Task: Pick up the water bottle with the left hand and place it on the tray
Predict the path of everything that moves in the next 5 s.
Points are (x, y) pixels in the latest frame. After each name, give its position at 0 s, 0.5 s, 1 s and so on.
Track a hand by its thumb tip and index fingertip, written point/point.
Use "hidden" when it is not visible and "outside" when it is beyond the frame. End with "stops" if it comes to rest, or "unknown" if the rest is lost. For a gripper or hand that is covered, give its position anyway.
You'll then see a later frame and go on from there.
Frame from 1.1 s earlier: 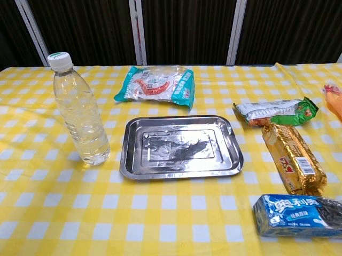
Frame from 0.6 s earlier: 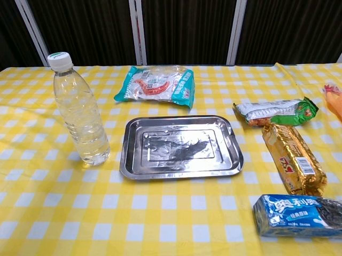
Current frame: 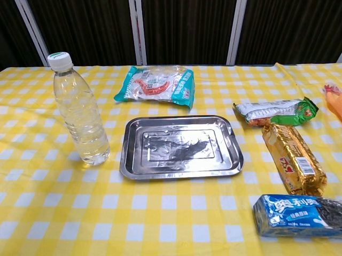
clear plastic water bottle: (81, 114) (81, 114) (83, 114) (81, 111) (78, 88) (90, 38) (96, 25) (87, 52) (102, 59) (137, 88) (70, 76)
left robot hand: outside (40, 137)/(46, 93) (85, 132)/(89, 101) (94, 122)/(98, 103) (91, 98)/(96, 81) (102, 42)/(108, 32) (107, 25)/(112, 20) (99, 58)/(105, 45) (115, 65)/(122, 50) (151, 96)/(155, 81) (85, 85)/(91, 70)

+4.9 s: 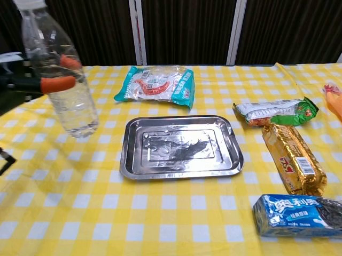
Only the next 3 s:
clear plastic water bottle: (60, 74) (111, 87) (43, 78) (131, 88) (157, 90) (164, 97) (168, 107)
left robot hand: (75, 81)/(81, 66) (126, 99)/(131, 83) (60, 88)/(69, 71) (147, 102)/(150, 85) (172, 101)/(171, 85) (178, 108)/(176, 91) (180, 128)/(175, 98)

